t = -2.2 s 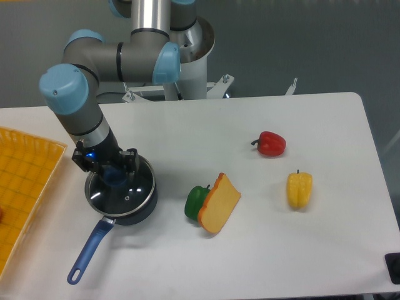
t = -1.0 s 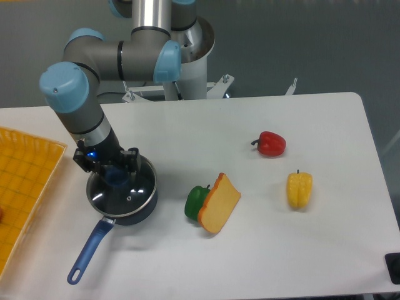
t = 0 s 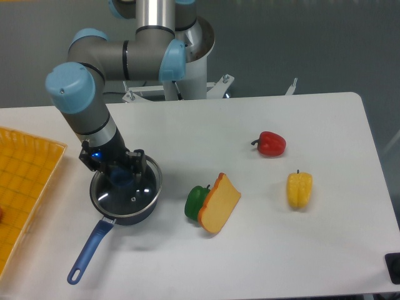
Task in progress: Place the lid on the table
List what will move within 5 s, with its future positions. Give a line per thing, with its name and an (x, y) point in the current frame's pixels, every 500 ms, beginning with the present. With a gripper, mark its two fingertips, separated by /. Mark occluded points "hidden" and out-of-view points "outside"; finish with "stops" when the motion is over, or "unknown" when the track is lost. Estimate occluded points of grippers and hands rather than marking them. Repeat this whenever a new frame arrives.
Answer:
glass lid with blue knob: (126, 186) (134, 178) (143, 172) (155, 166) (172, 160) (190, 153) (204, 148) (214, 144) (219, 143) (218, 145) (217, 147)
gripper: (137, 179)/(114, 178) (145, 171)/(124, 167) (152, 171)/(132, 164) (163, 166)/(145, 156) (181, 159)/(163, 148) (198, 154)/(181, 142) (212, 150)/(197, 137) (222, 145)/(206, 132) (228, 144)/(214, 131) (226, 148)/(212, 135) (224, 150)/(211, 136)

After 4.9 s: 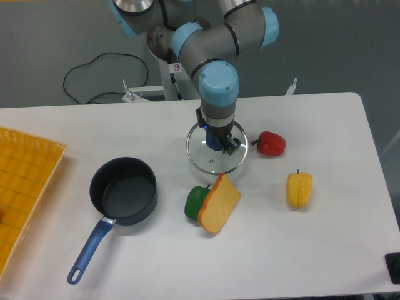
glass lid with blue knob: (217, 147) (217, 148) (216, 150) (215, 153) (215, 154) (215, 155) (214, 155) (213, 156) (211, 157) (209, 159) (209, 162)
gripper: (224, 150)/(211, 136) (223, 152)/(210, 137) (222, 153)/(210, 139) (221, 156)/(209, 142) (221, 159)/(210, 144) (220, 160)/(208, 144) (220, 160)/(208, 144) (220, 161)/(208, 145) (220, 161)/(208, 144) (217, 162)/(205, 145) (217, 163)/(204, 145)

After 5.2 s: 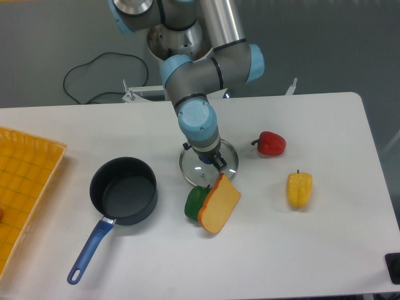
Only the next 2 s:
gripper: (217, 163)/(204, 145) (222, 169)/(205, 145) (224, 165)/(206, 140) (229, 172)/(209, 146) (232, 170)/(211, 145)

